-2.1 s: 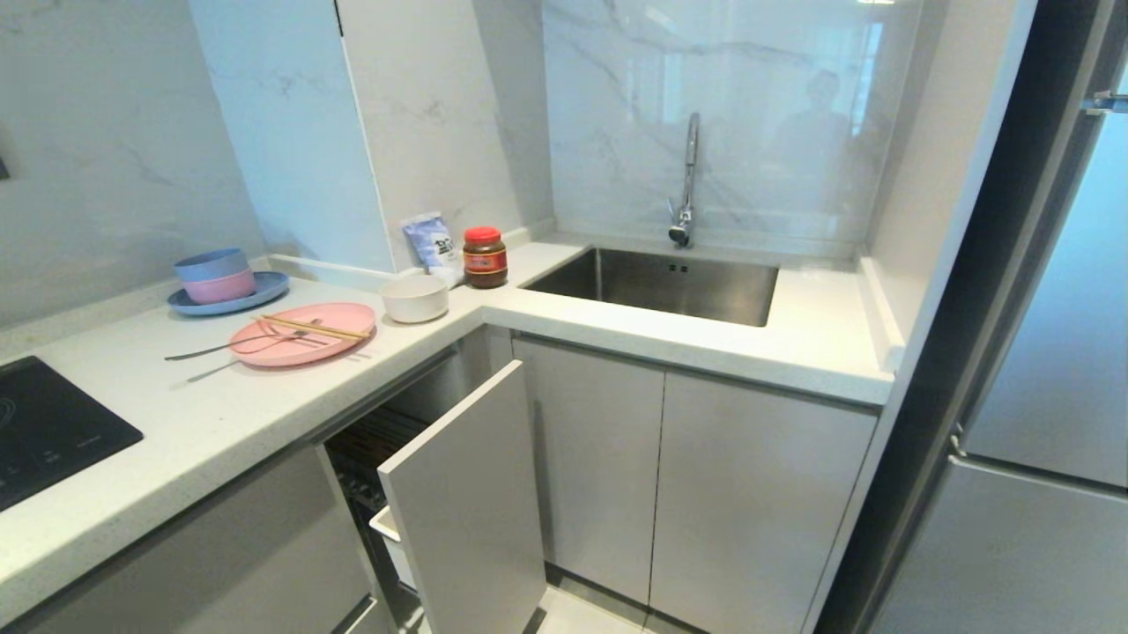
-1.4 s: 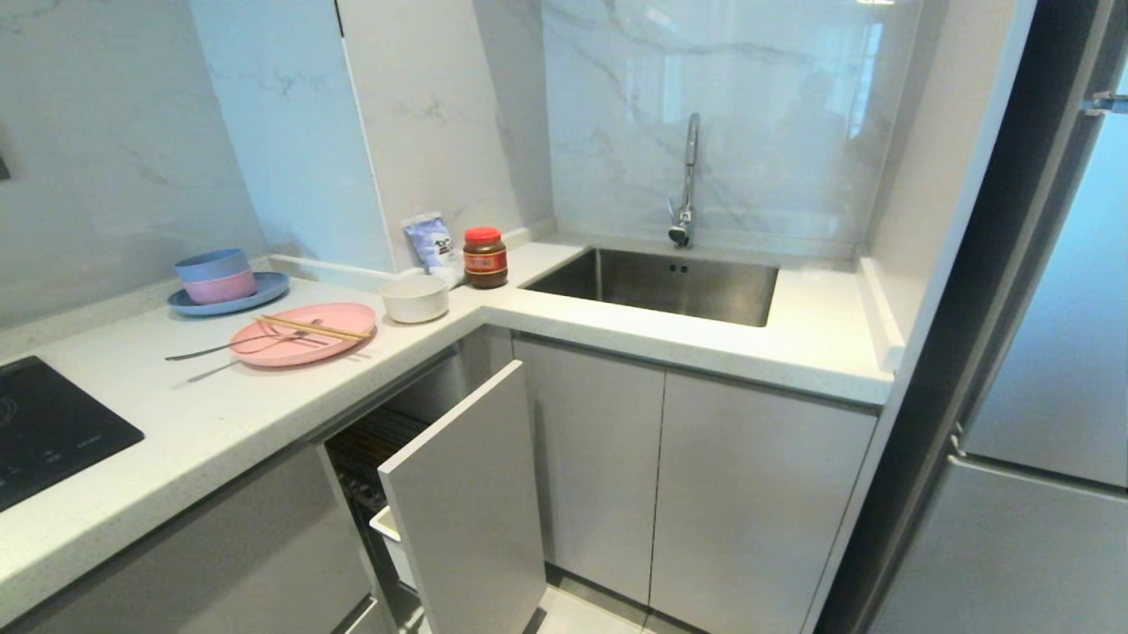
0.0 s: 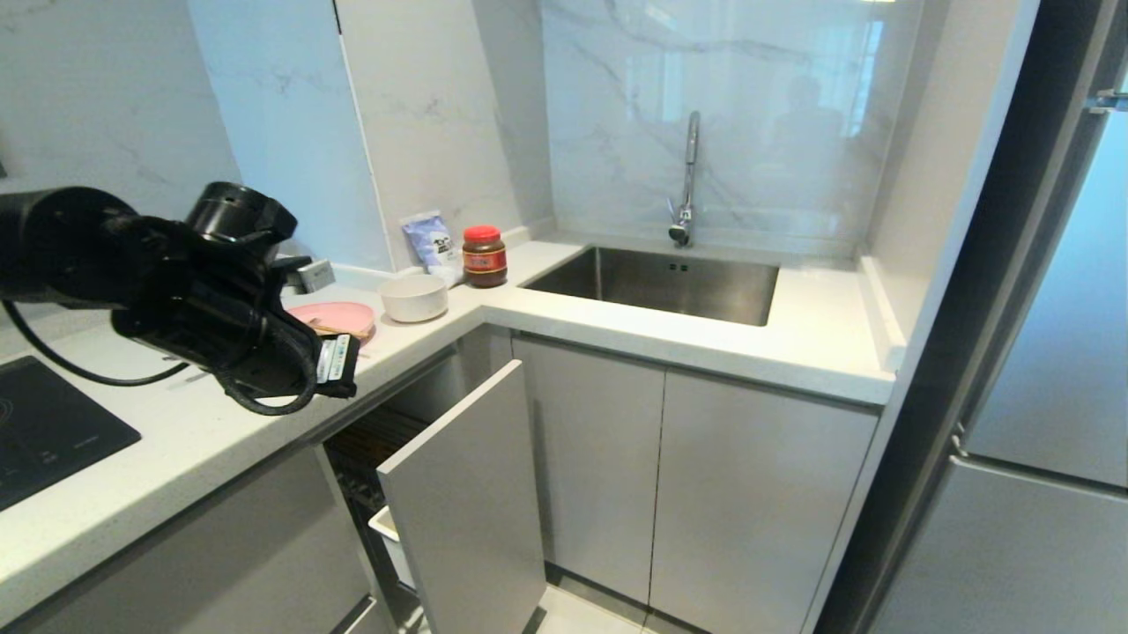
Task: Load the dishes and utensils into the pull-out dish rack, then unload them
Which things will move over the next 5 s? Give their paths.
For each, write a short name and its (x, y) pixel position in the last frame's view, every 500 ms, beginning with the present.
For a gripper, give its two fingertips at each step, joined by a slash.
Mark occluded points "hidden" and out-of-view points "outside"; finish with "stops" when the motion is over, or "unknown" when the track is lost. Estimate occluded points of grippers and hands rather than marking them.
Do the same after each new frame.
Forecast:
pull-out dish rack drawer: (441, 511) (441, 511) (441, 511) (450, 514) (474, 522) (497, 528) (511, 532) (522, 534) (532, 537) stops
robot's left gripper: (352, 392)/(353, 392) (395, 413)/(397, 413) (408, 429)/(409, 428) (424, 446)/(425, 446) (467, 469)/(468, 469) (511, 488)/(512, 488) (547, 511)/(548, 511) (565, 531)/(567, 531) (568, 533)/(570, 533) (577, 543)/(579, 543) (553, 525)/(554, 525)

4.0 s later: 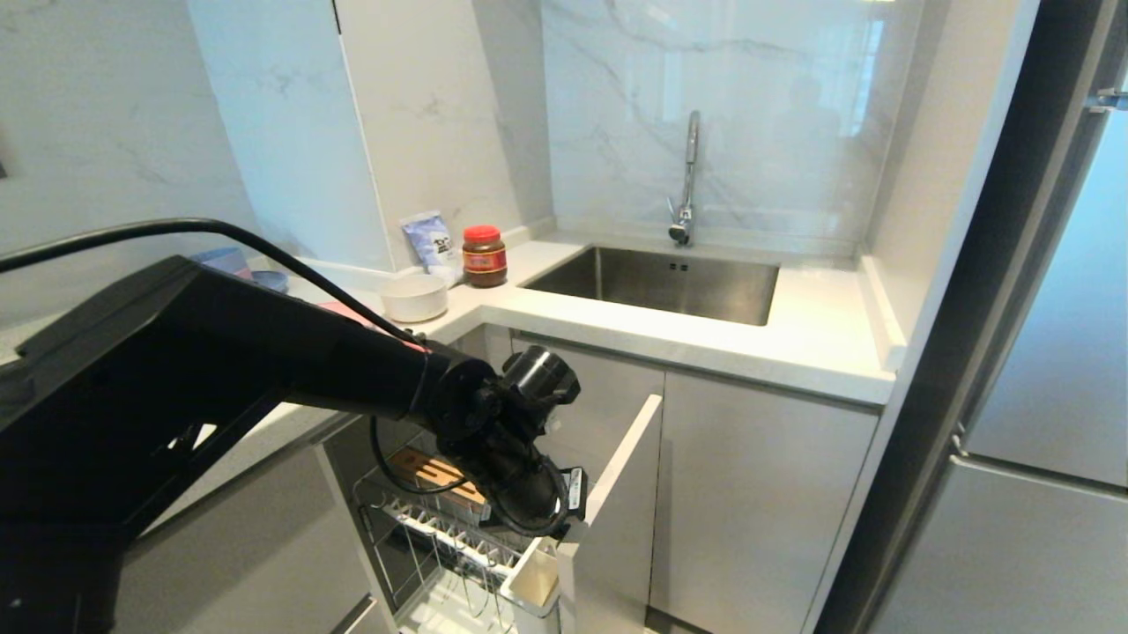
pull-out dish rack drawer: (532, 537) (532, 537) (532, 537) (532, 537) (532, 537) (532, 537) (532, 537) (532, 537) (530, 533) (528, 528) (522, 515)
pair of wooden chopsticks: hidden hidden hidden hidden hidden (312, 329) (312, 329) (312, 329) (303, 322) (293, 313) (266, 294)
metal fork: hidden hidden hidden hidden hidden (245, 340) (245, 340) (245, 340) (235, 333) (223, 325) (190, 307)
pink plate: (303, 335) (303, 335) (303, 335) (303, 335) (303, 335) (303, 335) (303, 335) (303, 335) (294, 327) (284, 318) (255, 299)
robot's left gripper: (568, 533)/(570, 533) (577, 543)/(579, 543) (553, 525)/(554, 525) (503, 474)/(505, 474) (424, 375)/(426, 375) (149, 276)/(151, 277) outside outside outside stops

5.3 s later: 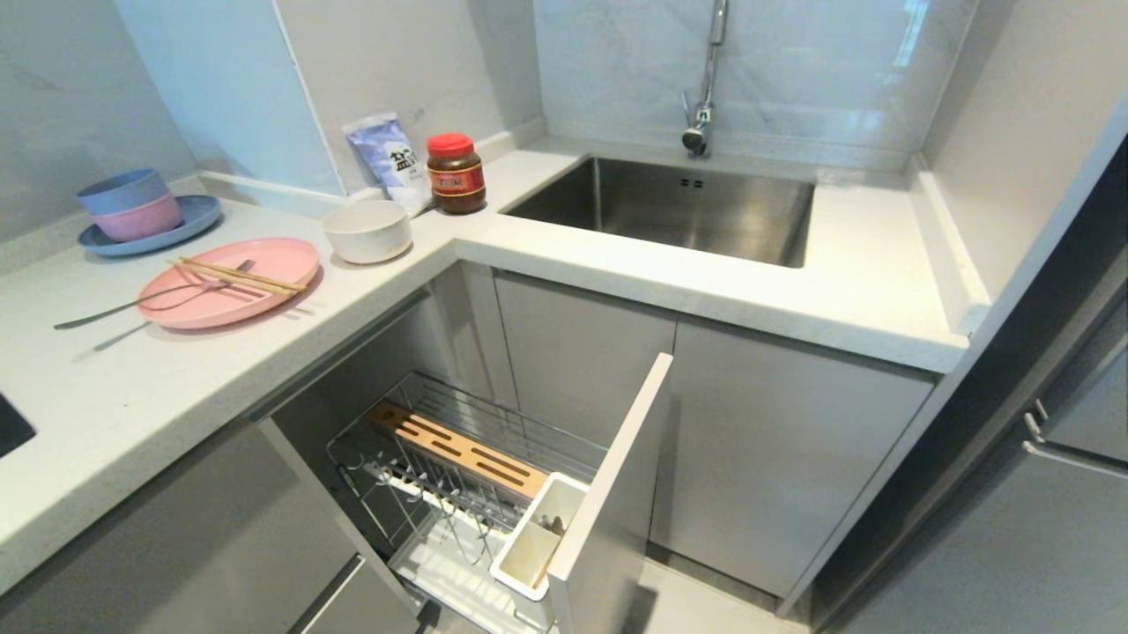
pull-out dish rack drawer: (518, 504) (510, 489) (500, 475) stops
pair of wooden chopsticks: (238, 276) (183, 252) (118, 227) (99, 220) stops
metal fork: (159, 292) (104, 268) (56, 240) (42, 231) (42, 231) (42, 231) (42, 231) (42, 231) (42, 231) (42, 231) hidden
pink plate: (229, 282) (178, 257) (111, 232) (93, 225) stops
robot's left gripper: outside outside outside outside outside outside outside outside outside outside/(83, 179) (24, 235)/(139, 190)

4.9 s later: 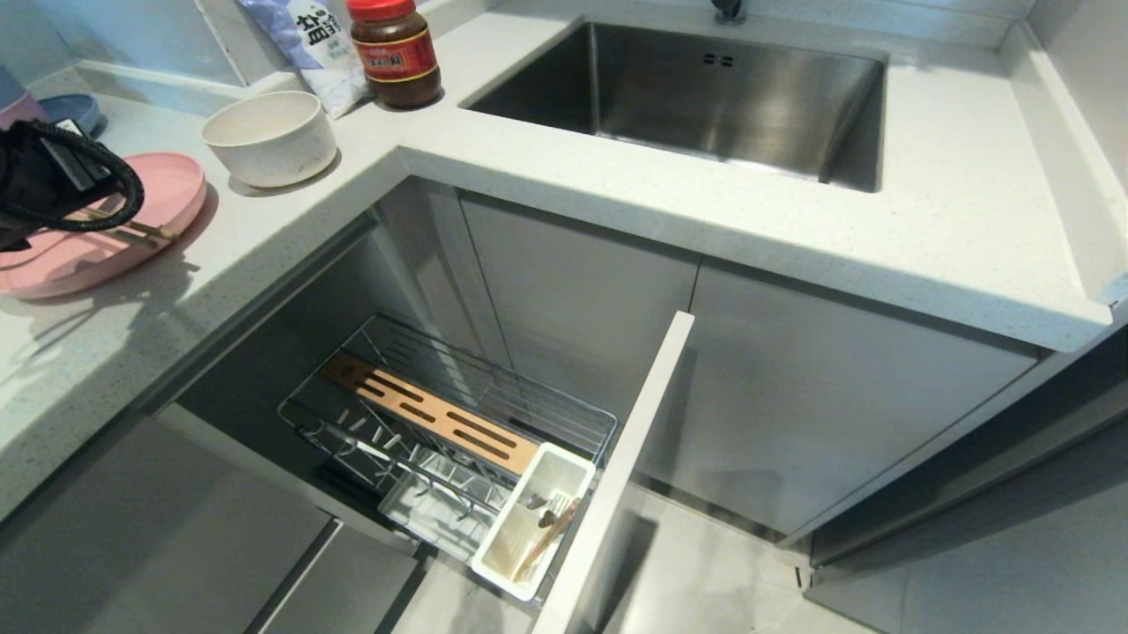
pair of wooden chopsticks: (95, 220) (95, 220) (95, 220) (98, 217) (100, 214) (113, 203) (146, 176) (179, 150) (220, 304) (259, 505) (335, 577)
robot's left gripper: (22, 232)/(134, 189) (46, 247)/(165, 197) (56, 251)/(177, 198) (77, 246)/(166, 208) (115, 225)/(126, 221) (97, 211)/(108, 206) (55, 119)/(66, 111) (141, 71)/(149, 59) (339, 315)/(349, 310) (305, 503)/(317, 504) (330, 606)/(341, 611)

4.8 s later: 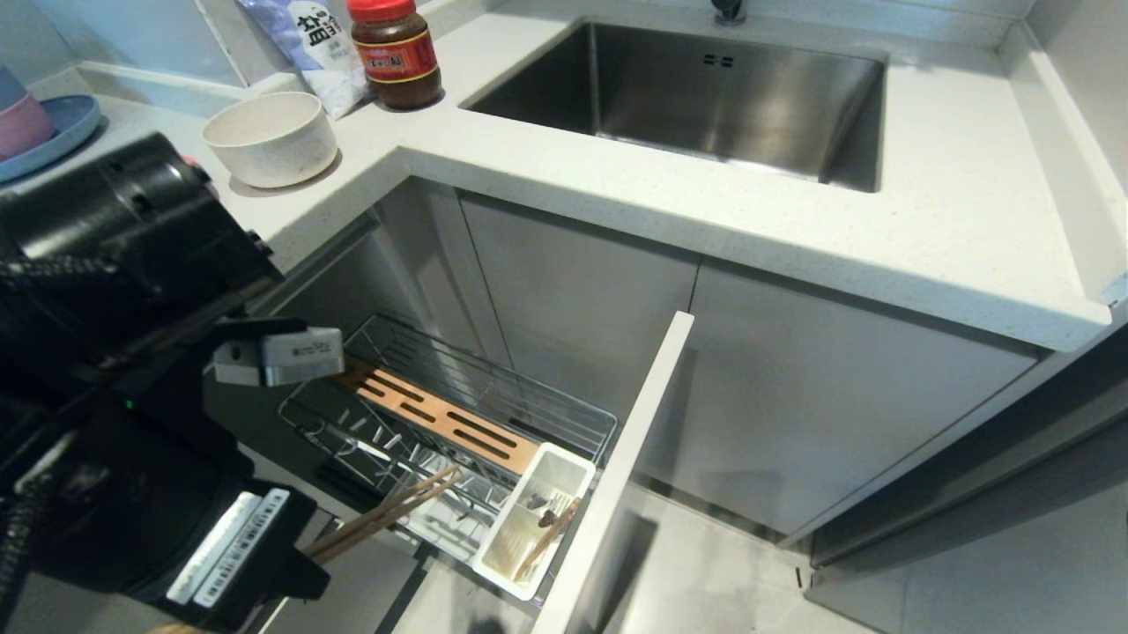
pair of wooden chopsticks: (303, 562) (382, 600) (435, 589) (474, 576) (490, 567) (506, 557) (518, 554) (528, 556) stops
robot's left gripper: (309, 578)/(321, 582) (379, 621)/(390, 626) outside (473, 603)/(482, 605) (491, 600)/(499, 601) (500, 587)/(509, 588) (501, 588)/(509, 588) (482, 586)/(525, 587) (462, 575)/(540, 575) (431, 537)/(526, 537) (415, 475)/(438, 474)

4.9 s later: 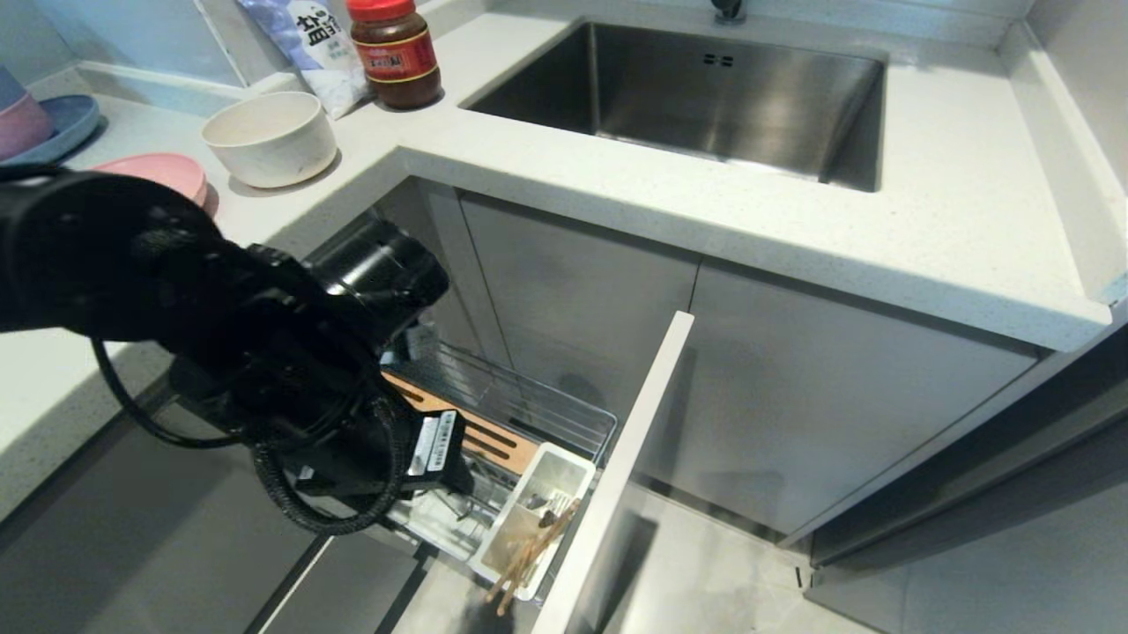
robot's left gripper: (416, 493)/(471, 491) (362, 403)/(364, 403) (126, 251)/(128, 250) outside outside outside outside outside outside outside outside

